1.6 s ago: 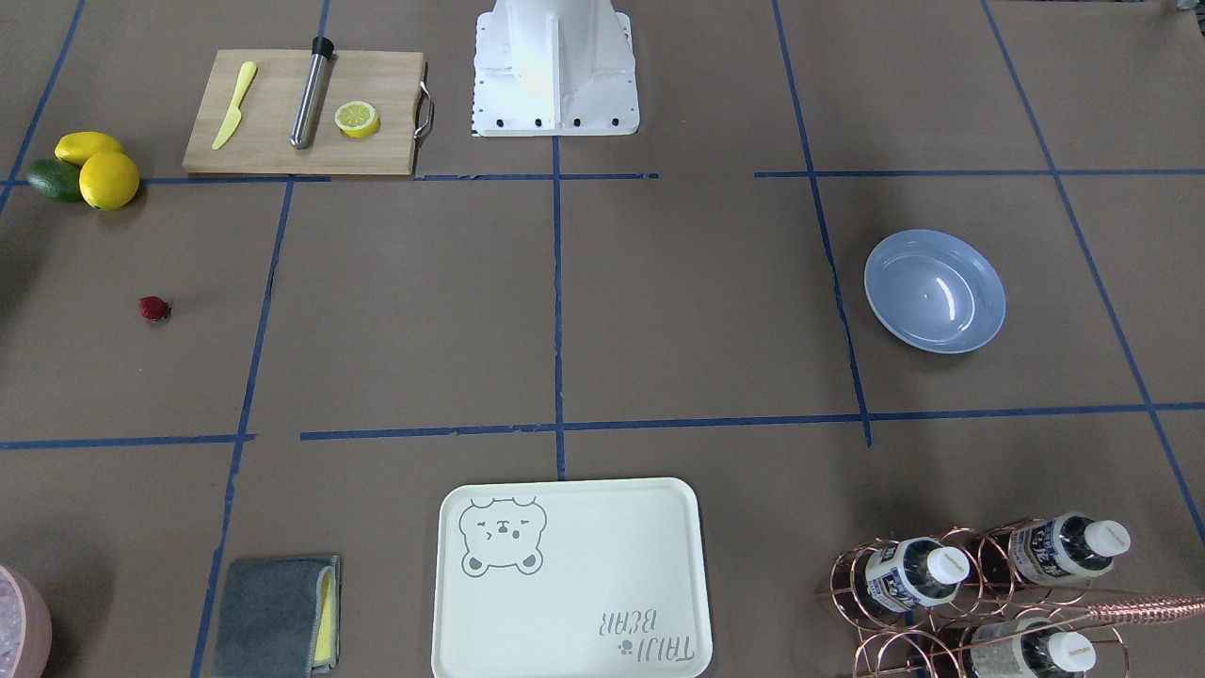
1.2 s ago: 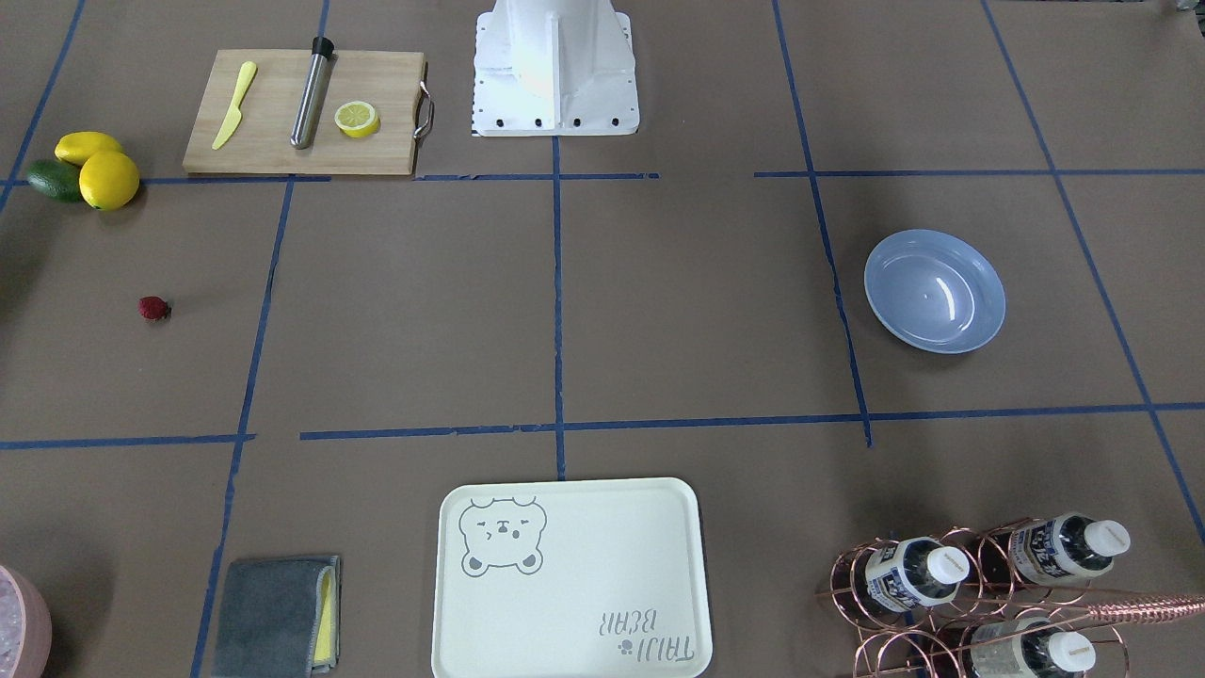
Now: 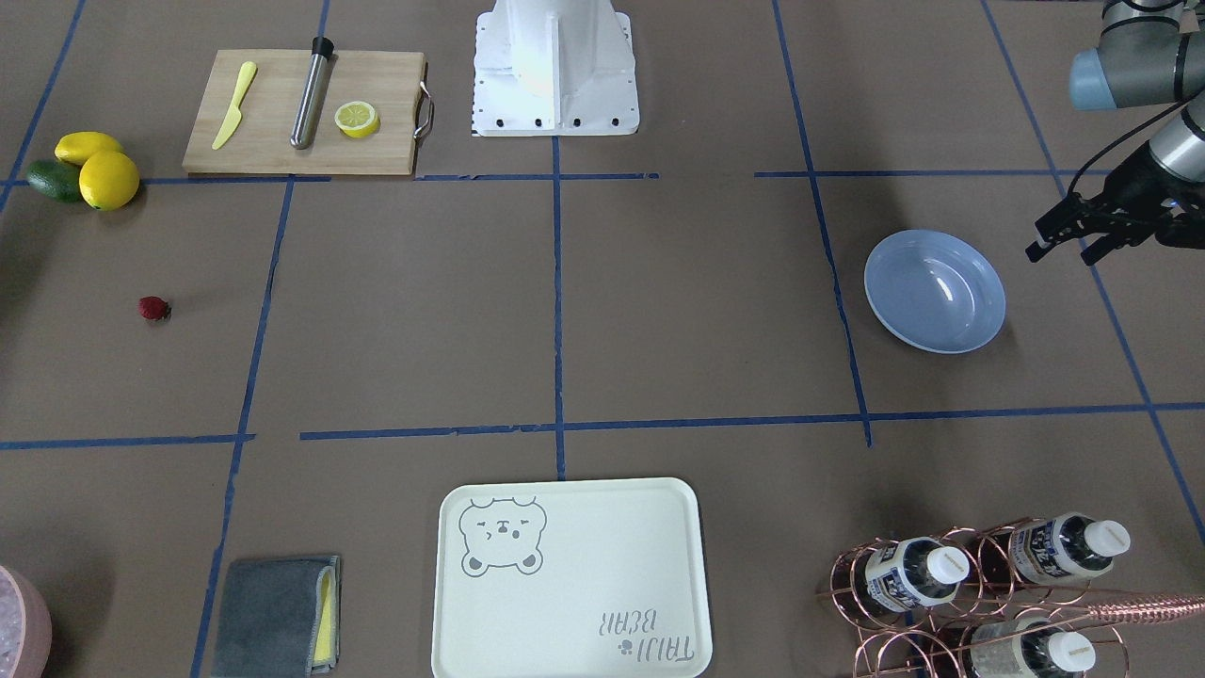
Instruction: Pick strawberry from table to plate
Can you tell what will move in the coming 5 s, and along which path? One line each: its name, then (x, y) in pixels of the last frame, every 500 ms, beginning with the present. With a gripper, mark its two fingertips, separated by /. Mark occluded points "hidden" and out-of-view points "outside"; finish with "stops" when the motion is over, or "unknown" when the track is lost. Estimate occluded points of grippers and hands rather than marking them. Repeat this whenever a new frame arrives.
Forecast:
light blue plate: (934, 292) (934, 292) (934, 292) (934, 292) (930, 289) (926, 287) (913, 292) (811, 288) (654, 278) (543, 274) (546, 282)
robot's left gripper: (1085, 262)/(1033, 258) (1048, 275)/(996, 273) (1030, 287)/(982, 286) (1015, 291)/(979, 290) (991, 295)/(981, 295) (985, 287)/(978, 287) (987, 277)/(984, 277) (912, 307)/(909, 307) (681, 269)/(678, 270) (603, 255)/(601, 256) (609, 266)/(606, 267)

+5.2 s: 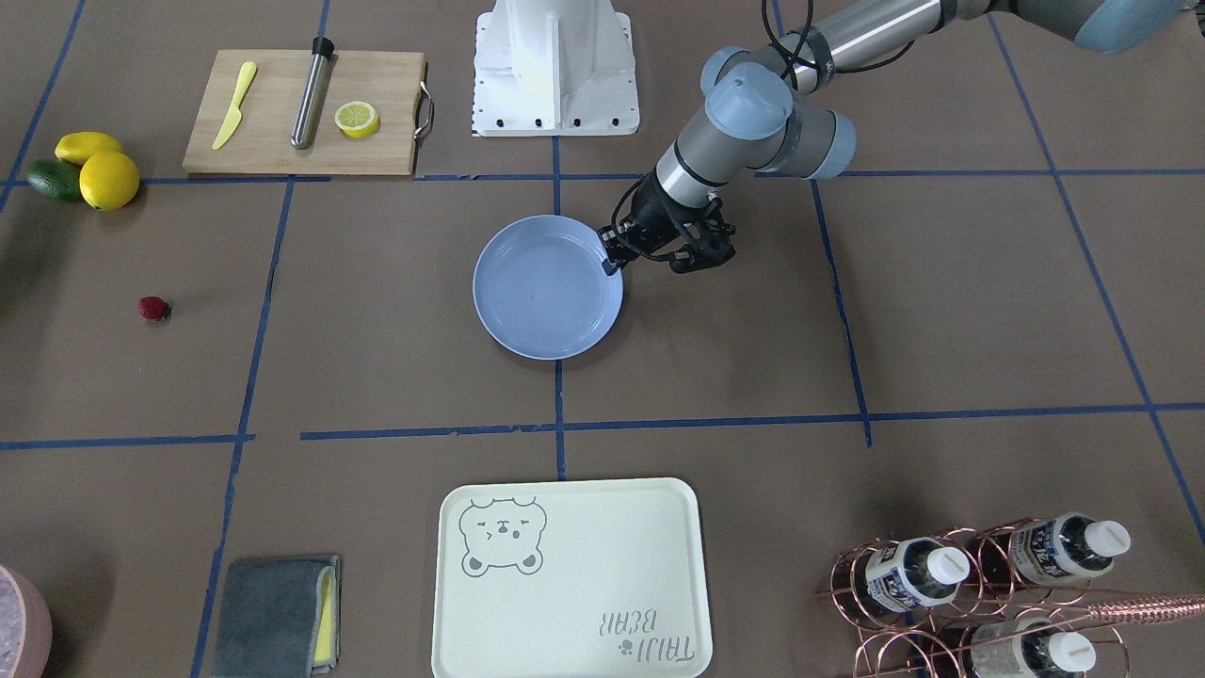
red strawberry: (154, 307) (154, 307) (154, 307) (154, 307) (154, 307) (154, 307) (154, 307) (154, 307) (154, 307) (164, 309) (198, 314)
robot's left gripper: (611, 268)/(608, 269) (619, 273)/(615, 273) (649, 279)/(615, 284) (708, 277)/(653, 284) (781, 276)/(718, 281) (812, 280)/(747, 285) (821, 282)/(757, 288) (827, 284)/(764, 291) (828, 285)/(765, 292) (833, 286)/(769, 293) (884, 297)/(817, 305)
robot's right gripper: outside outside outside outside (71, 309)/outside (153, 306)/(85, 311) (183, 305)/(117, 311) (183, 308)/(128, 313) (175, 310)/(135, 314) (168, 311)/(144, 313) (201, 314)/(176, 316)

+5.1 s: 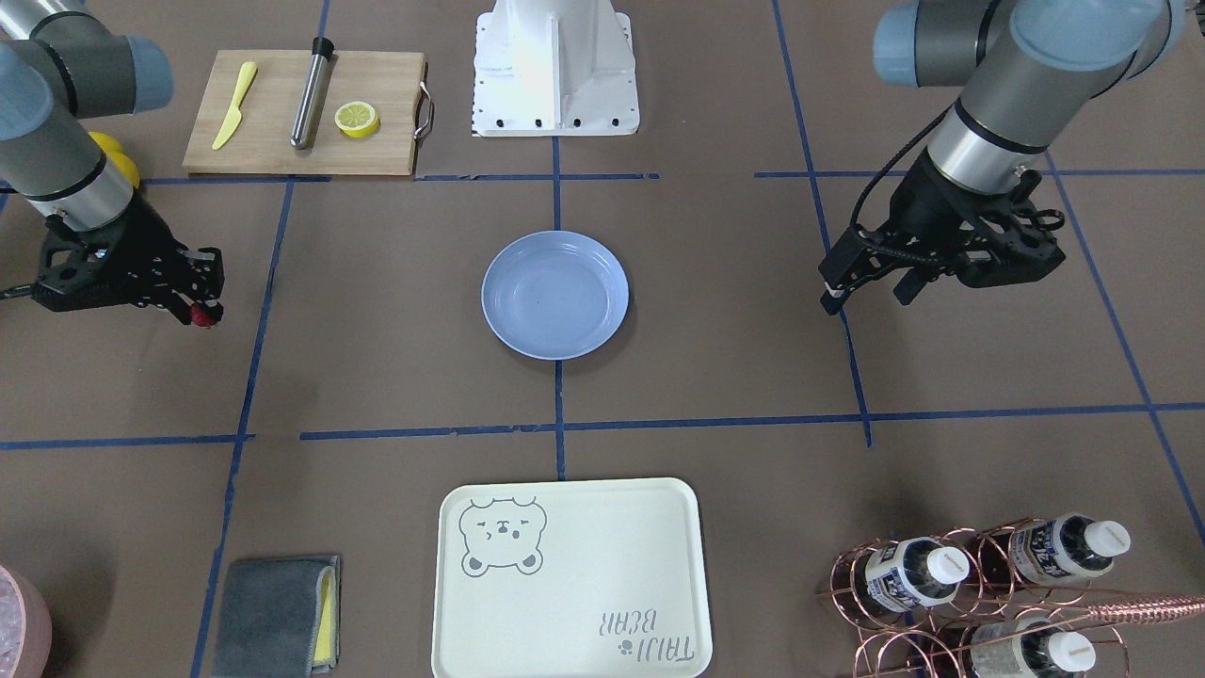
red strawberry: (203, 315) (348, 305) (475, 299) (543, 303) (549, 301) (555, 299) stops
robot's left gripper: (897, 299)/(830, 307) (1034, 314)/(957, 316) (1187, 325)/(1100, 322) outside/(1134, 320) outside/(1143, 320) outside/(1145, 321) outside/(1145, 322) outside/(1203, 303) outside outside outside
robot's right gripper: (220, 317)/(195, 320) (376, 306)/(350, 309) (495, 304)/(470, 307) (556, 307)/(533, 309) (571, 303)/(549, 305) (583, 299)/(540, 302) (519, 293)/(447, 296) (315, 292)/(226, 301) (58, 292)/outside outside outside

